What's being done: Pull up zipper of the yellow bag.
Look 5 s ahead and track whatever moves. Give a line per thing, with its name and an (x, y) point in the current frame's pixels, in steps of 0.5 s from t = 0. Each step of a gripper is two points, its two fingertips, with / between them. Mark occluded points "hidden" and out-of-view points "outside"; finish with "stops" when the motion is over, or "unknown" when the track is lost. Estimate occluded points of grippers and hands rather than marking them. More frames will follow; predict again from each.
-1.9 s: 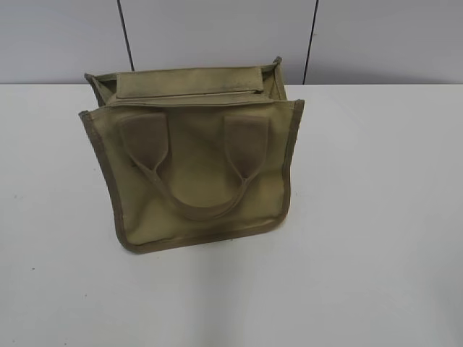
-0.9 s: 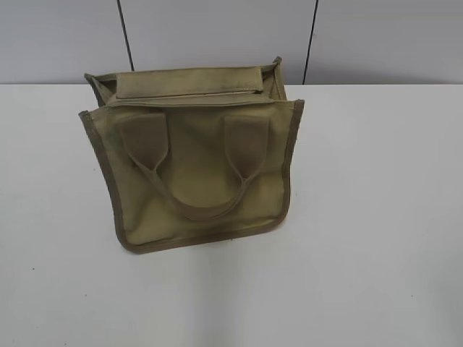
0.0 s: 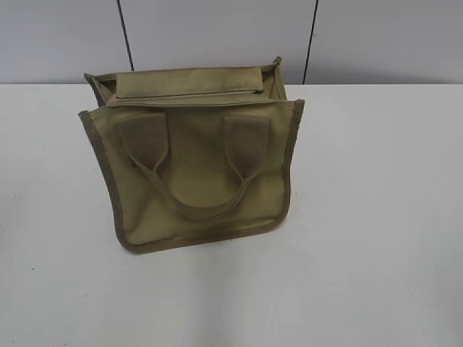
silver zipper pull: hidden hidden hidden hidden hidden hidden (72, 85) (89, 94) (91, 83) stops
robot's left gripper: outside outside (62, 158)/(82, 169) (112, 160)/(126, 170) (126, 155)/(134, 161) (129, 156)/(129, 156) (92, 125)/(93, 125) (64, 81)/(64, 81) (61, 58)/(61, 58) (60, 50)/(61, 51) (60, 51)/(61, 51)
robot's right gripper: outside outside outside outside outside outside outside outside outside (274, 54)/(315, 66) (80, 58)/(118, 69)

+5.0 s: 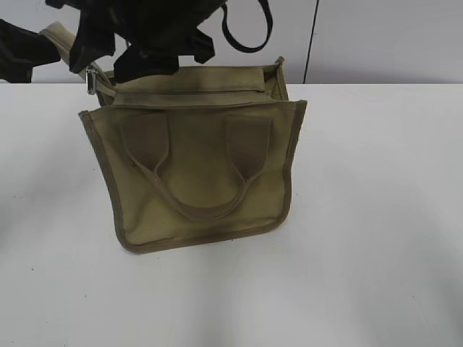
silver zipper pull: (91, 80) hidden hidden hidden (106, 74) (124, 74) (198, 81) (238, 85) (243, 85) (248, 86) (248, 86)
robot's left gripper: (60, 51)/(61, 51) (64, 52)/(64, 52) (65, 52)/(66, 52) (66, 52)/(67, 52) (62, 52)/(63, 53) (58, 55)/(59, 55) (55, 59)/(55, 59) (48, 74)/(49, 74) (39, 82)/(64, 84) outside/(23, 78) outside
robot's right gripper: (76, 61)/(114, 72) (77, 77)/(105, 87) (83, 86)/(102, 94) (92, 88)/(93, 88) (97, 88)/(97, 88) (133, 90)/(133, 90) (210, 105)/(210, 105) (279, 84)/(279, 84) (264, 76)/(294, 72) (303, 16)/(347, 4) (384, 84)/(432, 61)

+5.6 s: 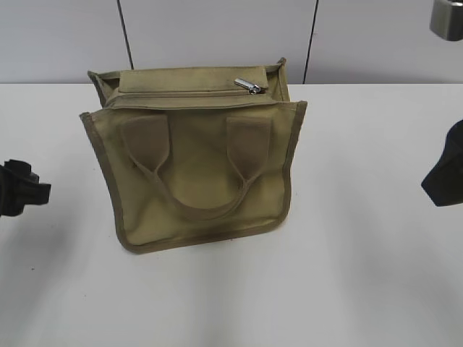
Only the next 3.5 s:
robot's left gripper: outside/(34, 188) outside/(22, 214) outside outside outside outside outside outside
robot's right gripper: (437, 202)/outside outside outside outside outside outside outside outside

